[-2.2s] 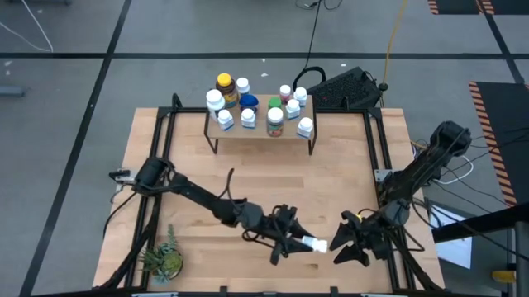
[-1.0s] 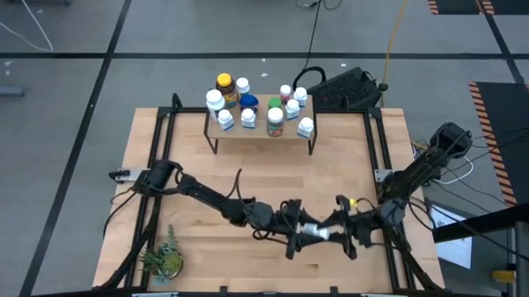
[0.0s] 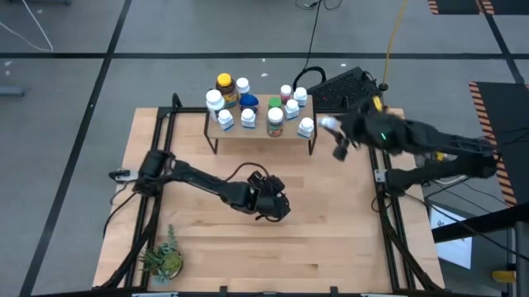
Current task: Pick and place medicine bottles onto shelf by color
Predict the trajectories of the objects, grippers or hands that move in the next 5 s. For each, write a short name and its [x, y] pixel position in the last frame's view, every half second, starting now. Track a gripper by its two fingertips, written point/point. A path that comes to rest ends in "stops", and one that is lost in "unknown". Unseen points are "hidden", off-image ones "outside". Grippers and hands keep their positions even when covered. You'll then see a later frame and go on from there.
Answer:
small white medicine bottle with blue label: [329, 124] [319, 118] [309, 113] stops
robot's left gripper: [277, 182]/[285, 192] [269, 182]/[277, 191] [269, 182]/[277, 191] [269, 182]/[277, 191] [274, 185]/[283, 195] [262, 171]/[268, 180] [228, 163]/[228, 164] [215, 160]/[215, 161] [215, 163]/[215, 164] stops
robot's right gripper: [324, 127]/[328, 119] [309, 108]/[313, 101] [305, 114]/[307, 107] [304, 115]/[307, 106] [316, 107]/[321, 96] [326, 157]/[326, 151] [324, 174]/[324, 173] [326, 169]/[326, 169] [327, 168]/[327, 168] [334, 183]/[334, 183] [333, 179]/[333, 179]

